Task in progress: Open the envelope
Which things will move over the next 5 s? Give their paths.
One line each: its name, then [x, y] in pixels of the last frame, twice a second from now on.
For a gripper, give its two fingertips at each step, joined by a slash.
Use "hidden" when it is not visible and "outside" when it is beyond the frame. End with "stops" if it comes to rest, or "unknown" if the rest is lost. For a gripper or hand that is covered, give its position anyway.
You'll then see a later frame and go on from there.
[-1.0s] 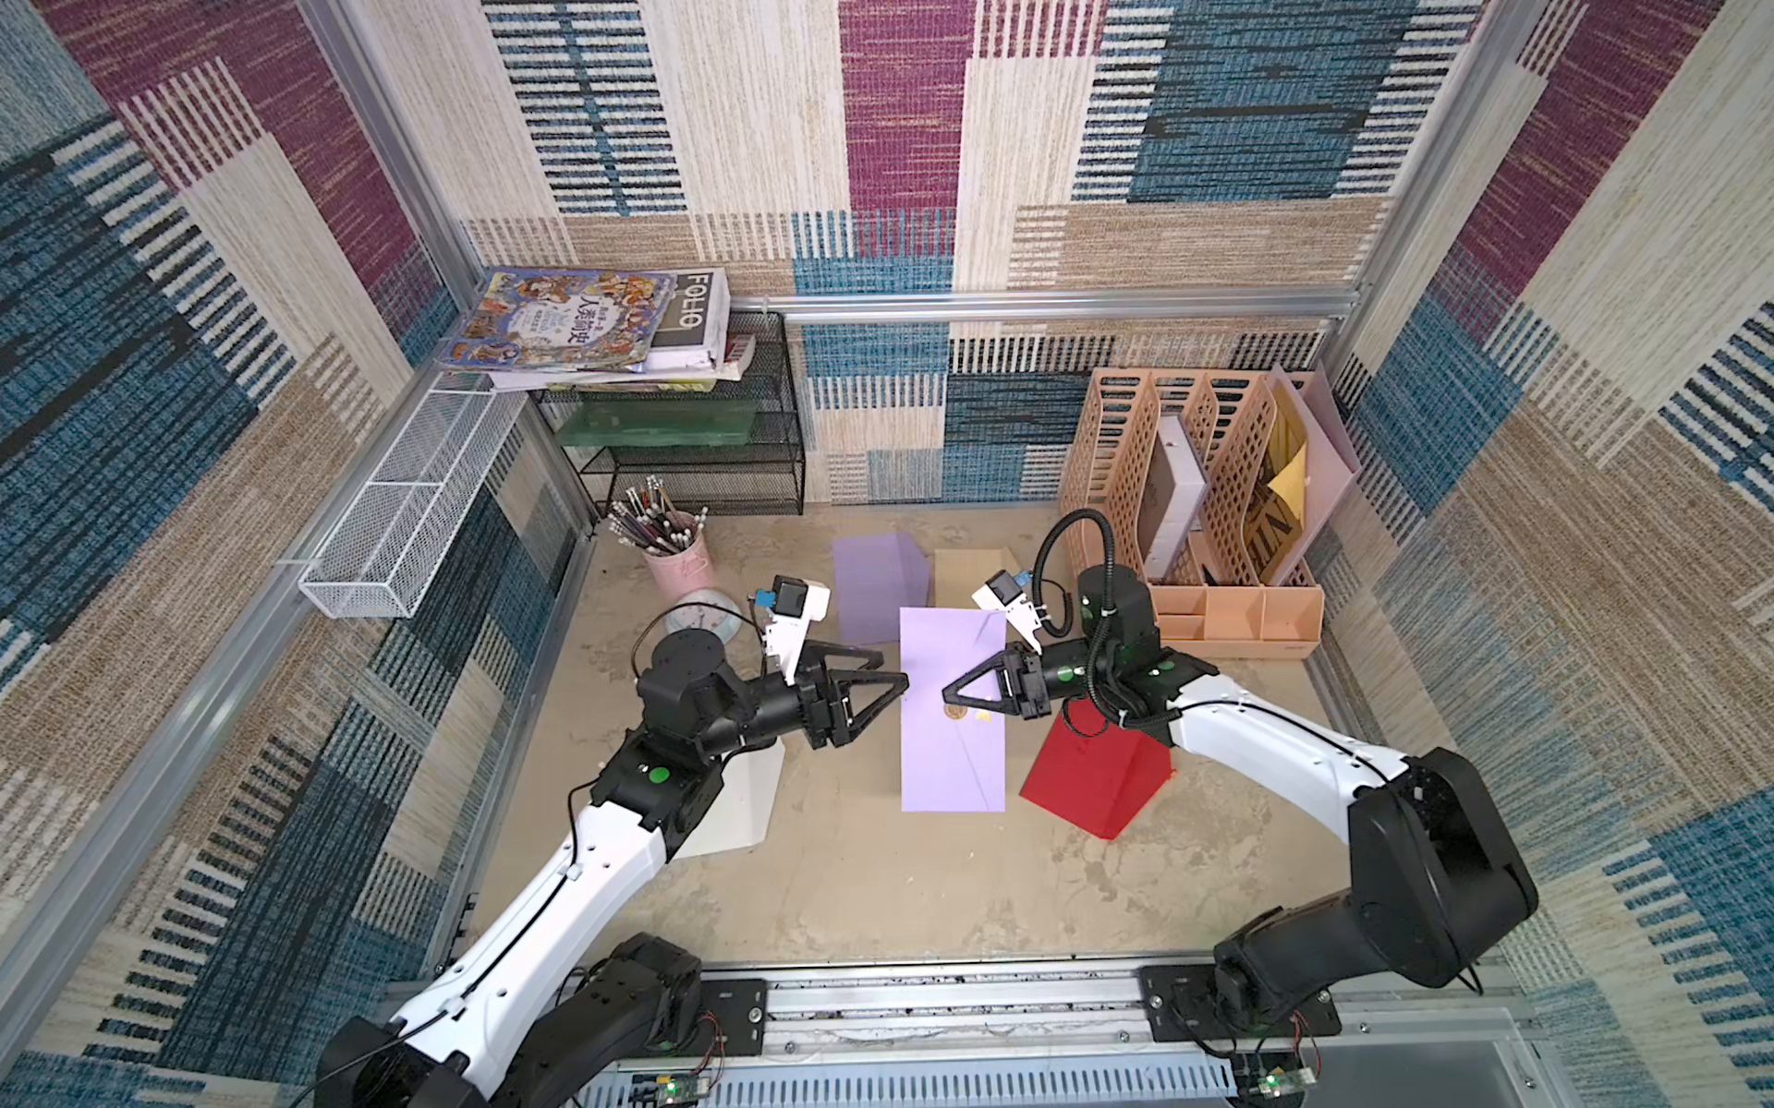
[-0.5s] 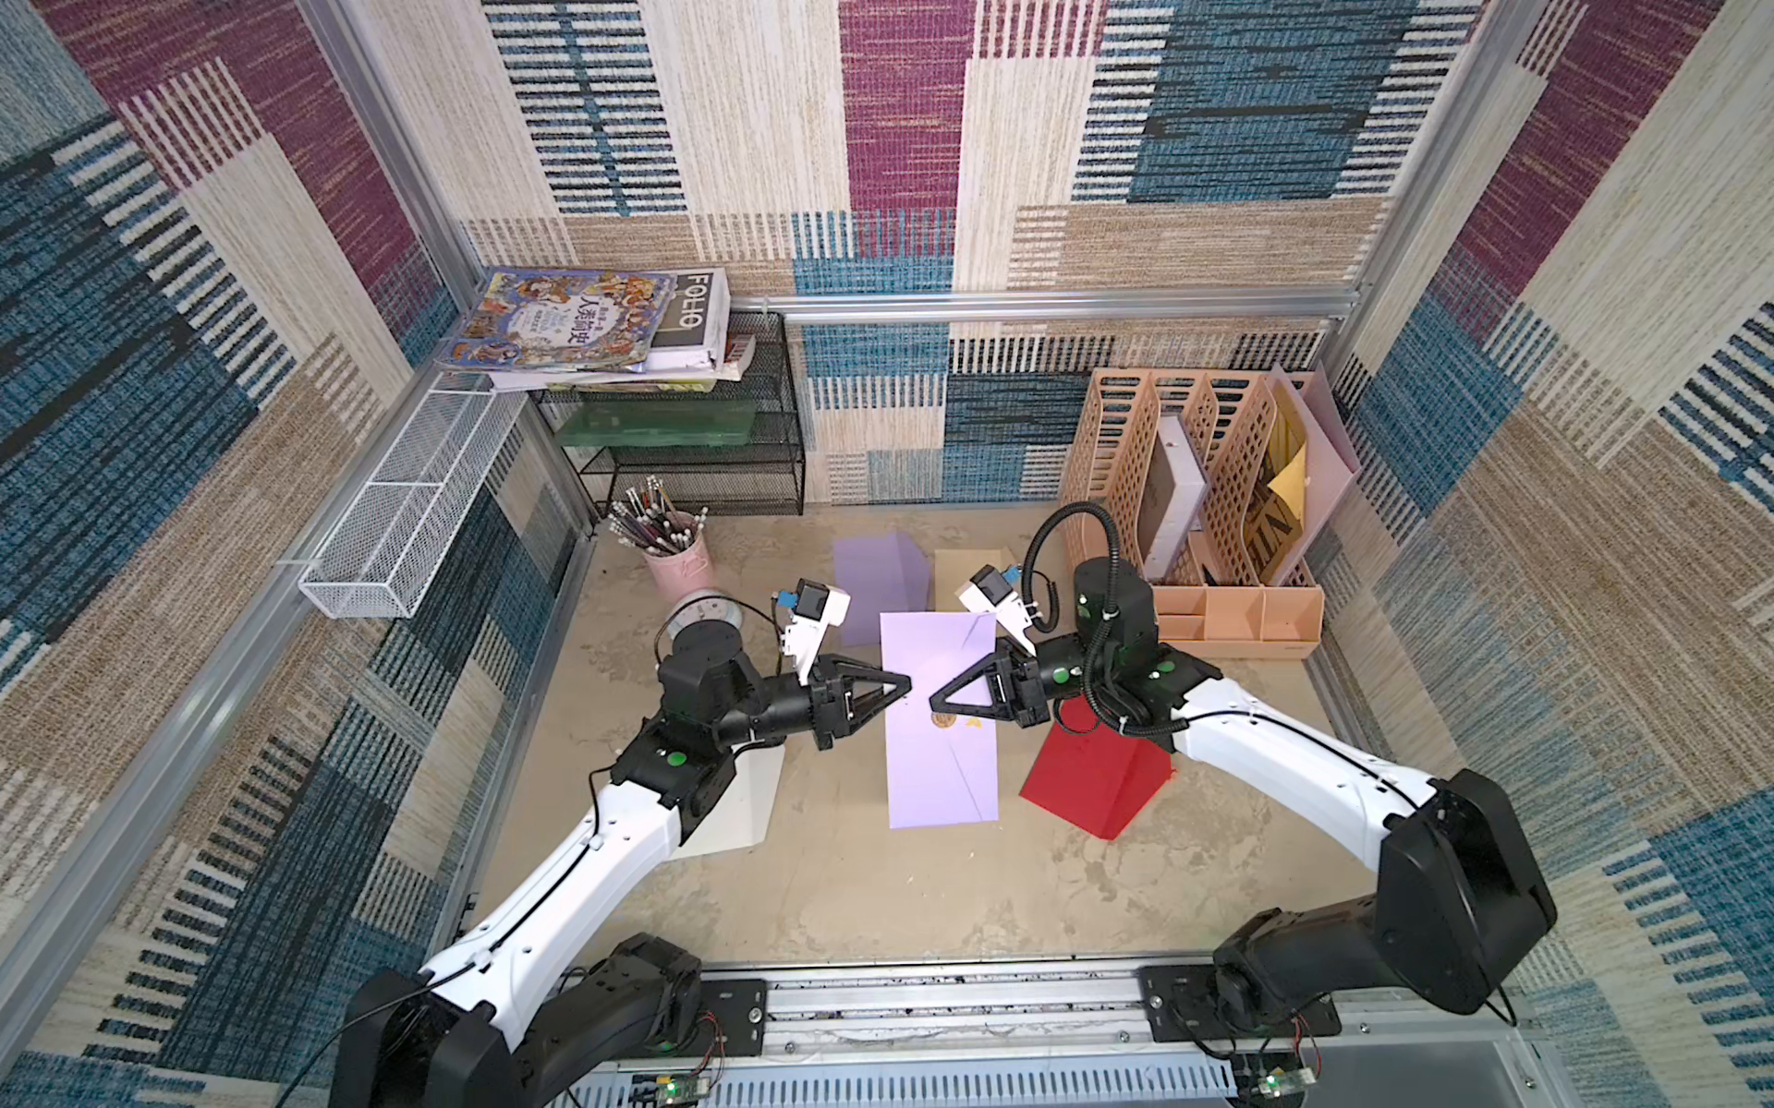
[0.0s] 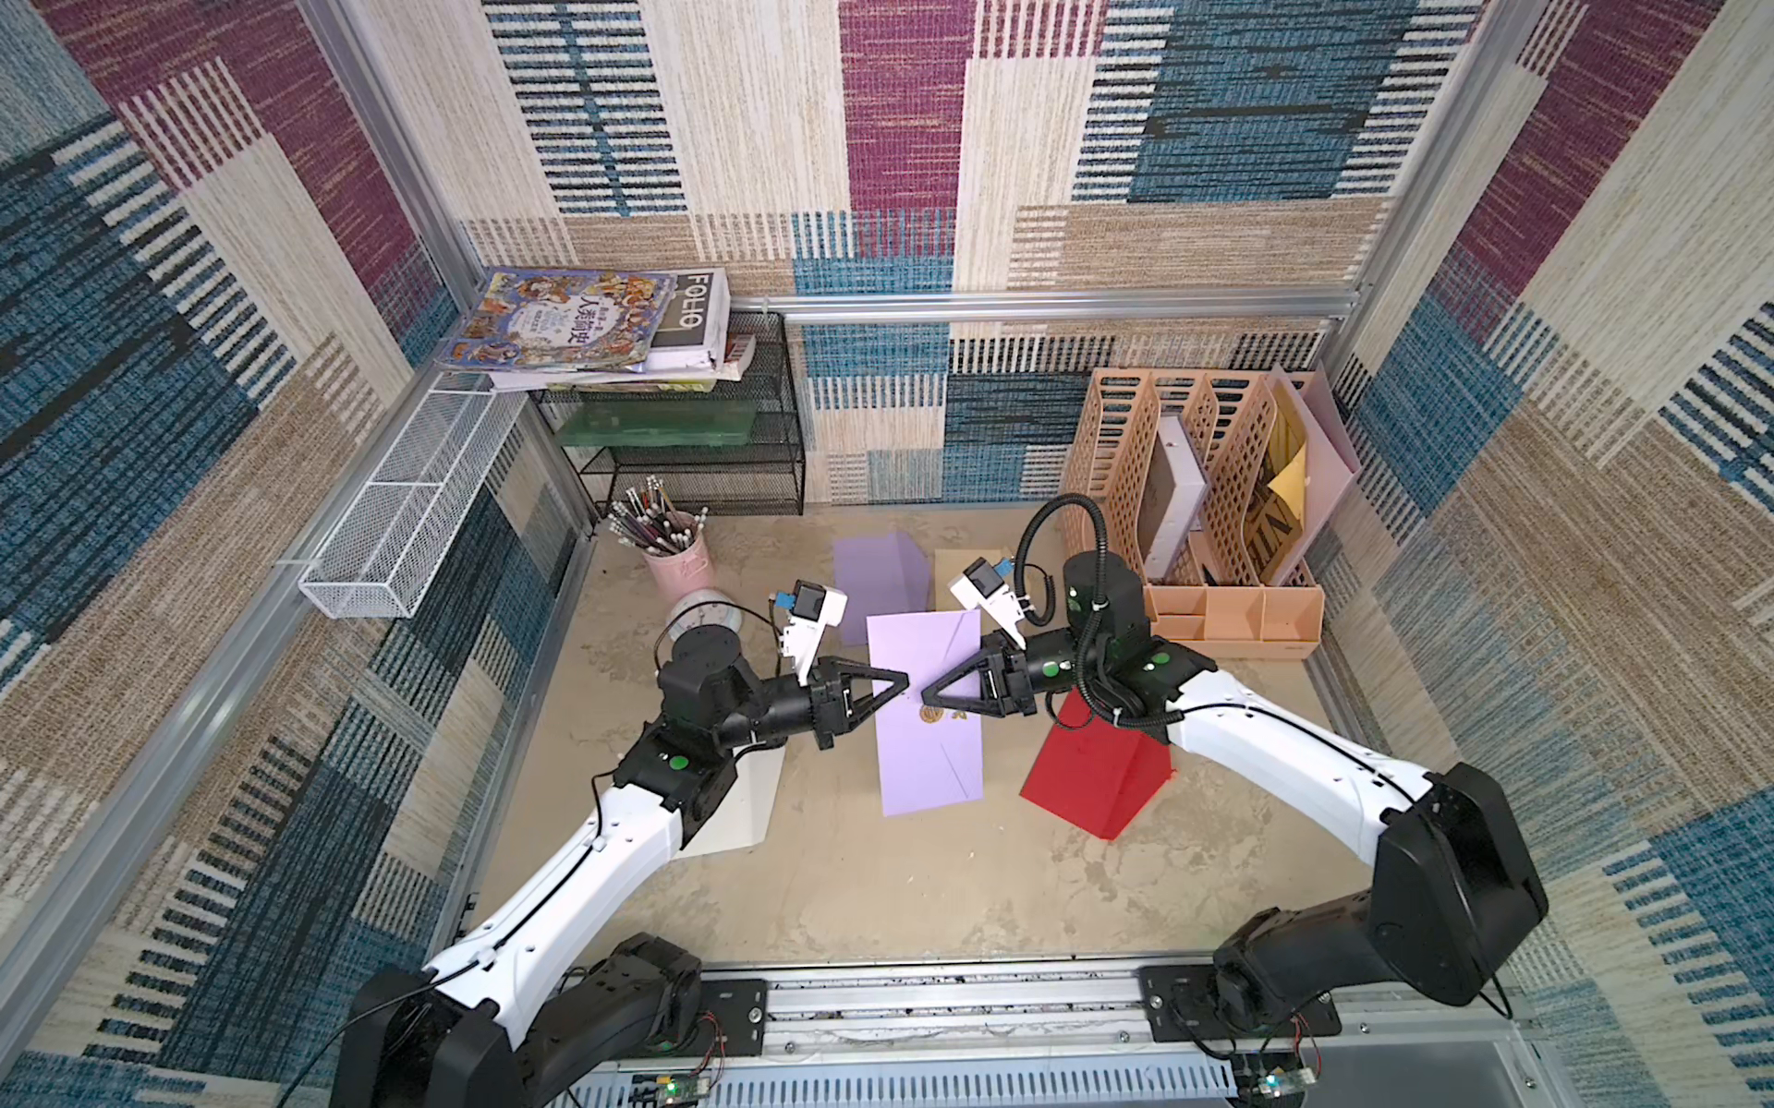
lavender envelope with gold seal: [926, 712] [898, 683] [875, 665] [886, 668] [896, 668] [907, 674] [897, 666] [882, 653] [879, 687] [887, 741] [901, 750]
robot's left gripper: [904, 678]/[905, 678] [879, 648]/[880, 649] [859, 637]/[859, 637] [859, 644]/[860, 644] [857, 634]/[859, 634] [856, 628]/[883, 627] [883, 630]/[910, 627] [824, 630]/[858, 623] [751, 666]/[797, 652] stops
robot's right gripper: [924, 694]/[922, 685] [926, 673]/[950, 648] [887, 668]/[935, 648] [940, 643]/[941, 643] [943, 659]/[944, 659] [923, 675]/[923, 674] [891, 656]/[891, 656] [895, 637]/[895, 637] [891, 710]/[891, 710] [931, 727]/[938, 729] [943, 723]/[996, 732]

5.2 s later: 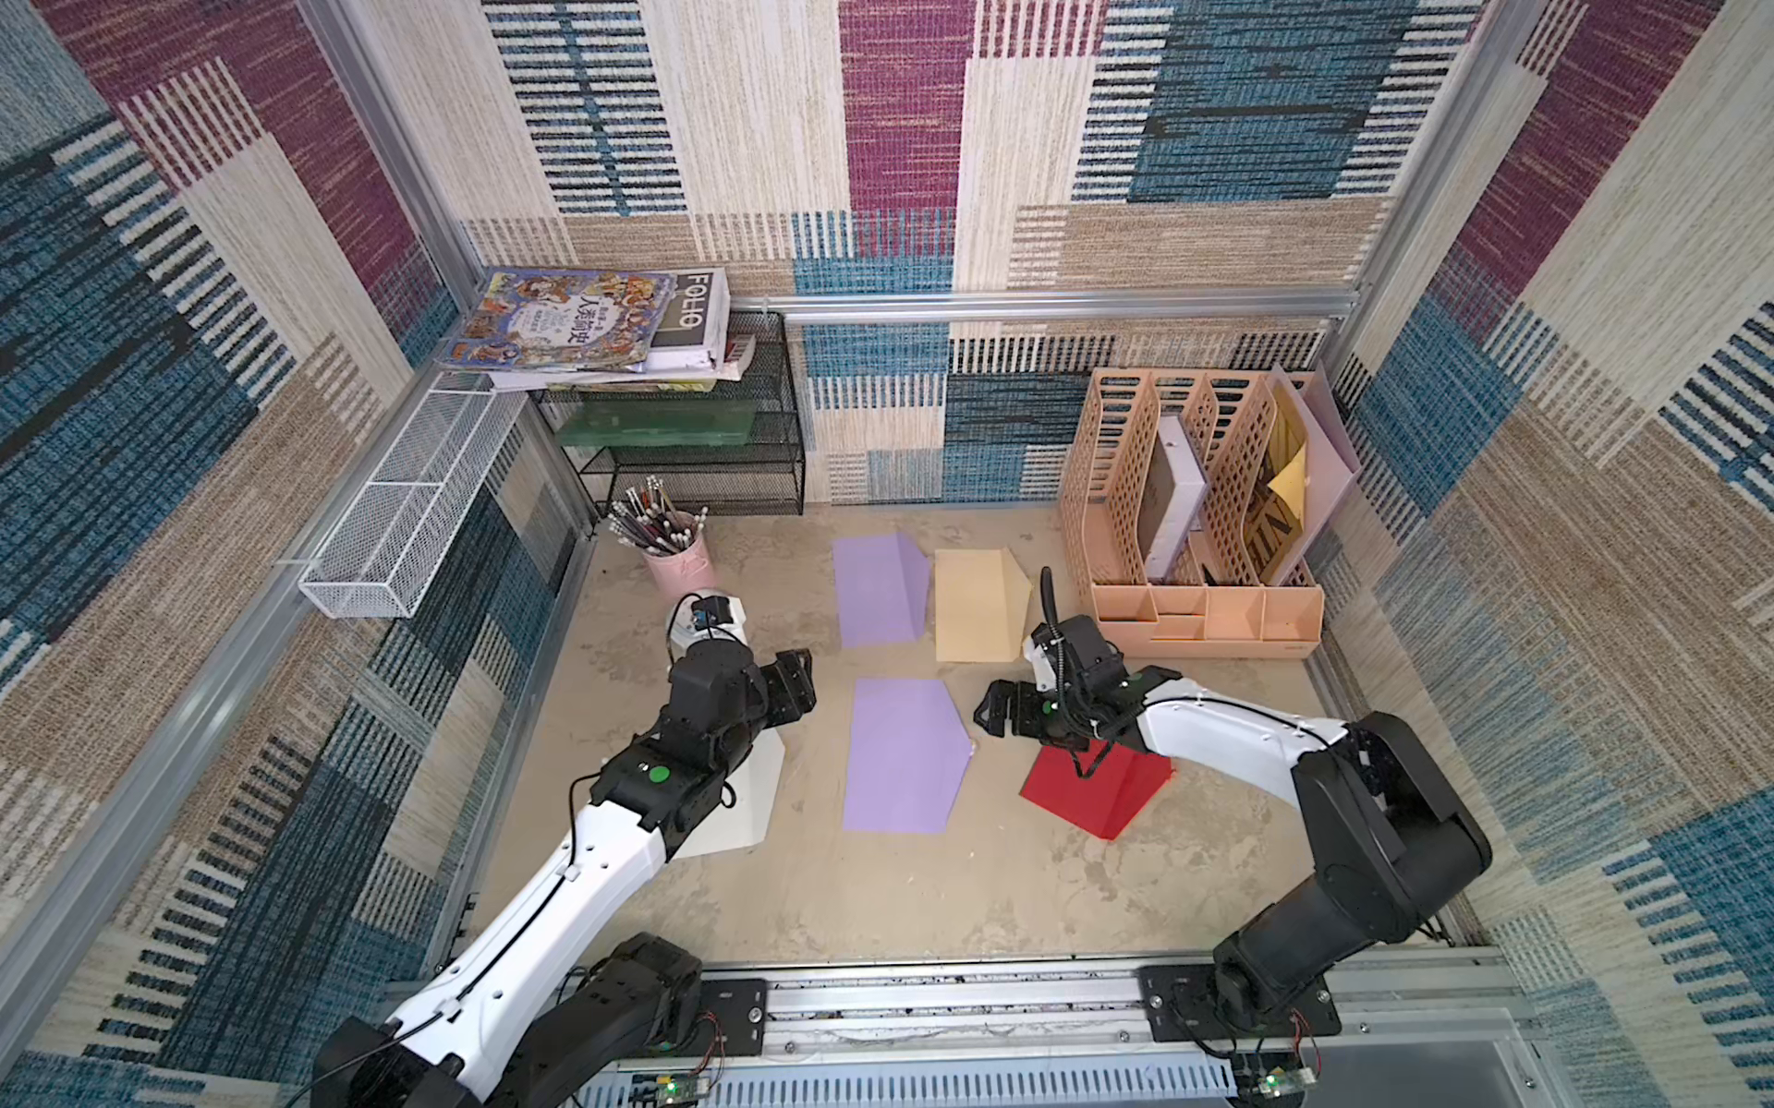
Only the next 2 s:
robot's left gripper: [756, 667]/[806, 653] [673, 668]/[738, 644] [623, 716]/[682, 688] [648, 692]/[701, 677] [659, 675]/[727, 665]
robot's right gripper: [975, 716]/[1033, 728] [1080, 635]/[1150, 645] [1153, 660]/[1225, 672] [1182, 676]/[1254, 688] [1152, 653]/[1222, 654]

